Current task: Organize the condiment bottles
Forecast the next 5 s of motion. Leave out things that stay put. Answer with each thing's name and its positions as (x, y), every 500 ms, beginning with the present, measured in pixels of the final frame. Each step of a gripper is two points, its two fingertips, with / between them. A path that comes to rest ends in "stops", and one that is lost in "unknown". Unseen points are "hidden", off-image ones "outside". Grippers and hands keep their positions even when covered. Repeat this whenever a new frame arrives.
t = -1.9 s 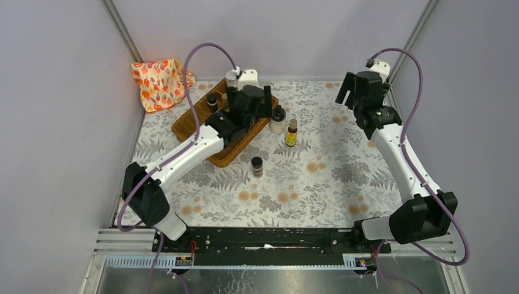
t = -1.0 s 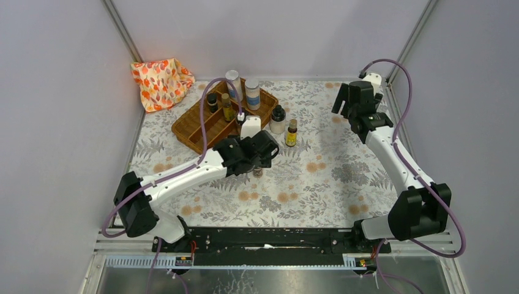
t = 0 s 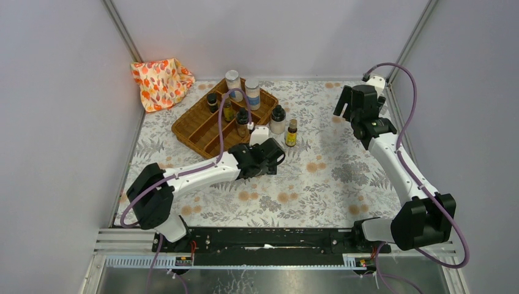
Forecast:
robot's left gripper: (250, 166)/(271, 167) (252, 166)/(269, 167) (253, 164)/(268, 165) (255, 163)/(266, 164) (251, 161)/(262, 161) (244, 146)/(256, 146) (217, 123)/(227, 119) (194, 111)/(204, 106) (187, 111)/(196, 106) stops
robot's right gripper: (342, 106)/(364, 113) (342, 107)/(364, 114) (342, 108)/(364, 115) (342, 108)/(363, 115) (342, 108)/(363, 115) (342, 105)/(364, 112) (341, 99)/(363, 106) (338, 93)/(359, 100) (335, 91)/(356, 97) (333, 92)/(354, 98) (330, 92)/(351, 97)

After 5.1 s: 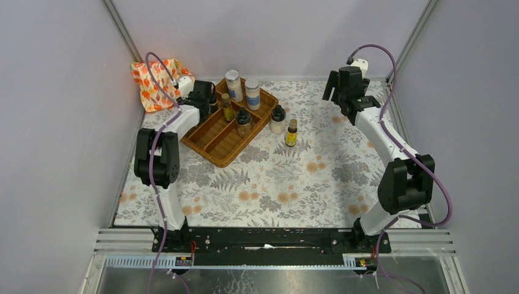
robot's left gripper: (189, 113)/(197, 108) (188, 114)/(199, 106) (186, 115)/(200, 105) (183, 101)/(198, 90) (218, 104)/(239, 97) (192, 104)/(216, 97) (184, 104)/(209, 97) (179, 106)/(205, 100) (177, 107)/(203, 102) stops
robot's right gripper: (329, 92)/(350, 97) (328, 94)/(349, 99) (328, 90)/(349, 95) (318, 87)/(340, 90) (301, 103)/(324, 101) (288, 124)/(310, 120) (282, 128)/(303, 123) (278, 131)/(298, 126) (282, 128)/(299, 124) (287, 126)/(295, 125) (288, 127)/(295, 125)

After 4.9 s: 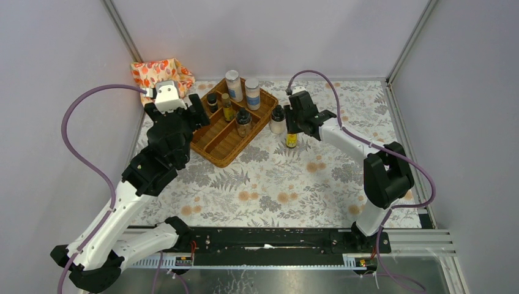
yellow-labeled sauce bottle: (291, 135) (268, 125) (237, 129) (217, 133) (208, 127) (208, 125) (212, 121) stops
robot's left gripper: (173, 108)/(201, 102) (169, 101)/(197, 95) (167, 91)/(196, 86) (170, 92)/(199, 88) (169, 97)/(197, 93) (173, 102)/(201, 99) (173, 105)/(202, 103) (176, 106)/(205, 104) (177, 106)/(207, 104) (174, 102)/(204, 100) (185, 105)/(214, 104)
robot's right gripper: (288, 127)/(296, 126) (267, 115)/(275, 111) (231, 125)/(238, 120) (210, 129)/(215, 124) (201, 122)/(206, 117) (202, 123)/(207, 117) (208, 119)/(213, 114) (208, 120)/(213, 115) (204, 122)/(214, 111) (204, 114)/(217, 103) (254, 73)/(275, 67)

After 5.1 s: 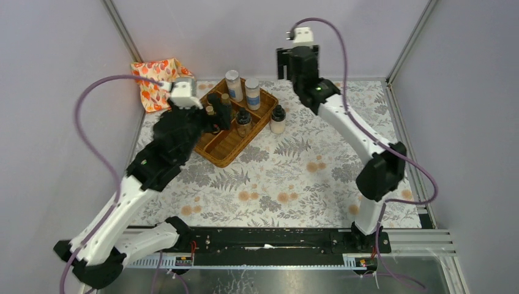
white bottle with black cap: (278, 119) (278, 119) (278, 119) (278, 119) (278, 119) (278, 120) (278, 121) (274, 116) (259, 117) (237, 128) (230, 139)
robot's left gripper: (205, 106)/(232, 106) (250, 107)/(274, 111) (267, 109)/(288, 116) (268, 109)/(289, 116) (268, 107)/(288, 112) (273, 109)/(289, 114) (274, 110)/(287, 113) (277, 106)/(290, 111) (255, 104)/(271, 108) (228, 115)/(245, 116) (221, 130)/(238, 131)
robot's right gripper: (283, 64)/(306, 62) (327, 70)/(349, 75) (335, 68)/(357, 73) (332, 70)/(353, 75) (330, 67)/(350, 72) (330, 67)/(350, 72) (330, 68)/(351, 73) (331, 69)/(352, 75) (334, 71)/(355, 77) (333, 73)/(354, 79) (328, 74)/(350, 80)

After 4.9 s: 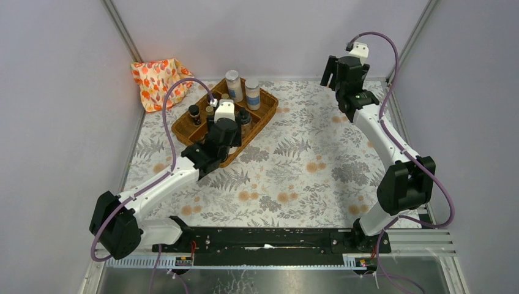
robot's left gripper: (222, 130)/(238, 131) (216, 126)/(232, 125) (216, 127)/(231, 126) (222, 129)/(236, 128) (222, 132)/(237, 132) (217, 130)/(239, 130) (212, 103)/(237, 102) (180, 93)/(206, 92) (165, 98)/(190, 94) (151, 101)/(175, 93) (144, 111)/(166, 99)
robot's right gripper: (328, 74)/(350, 80) (327, 74)/(349, 79) (326, 76)/(347, 80) (325, 75)/(347, 79) (325, 75)/(347, 79) (325, 75)/(347, 79) (318, 77)/(342, 79) (320, 83)/(345, 84) (330, 82)/(355, 82) (335, 84)/(360, 84) (339, 82)/(363, 86)

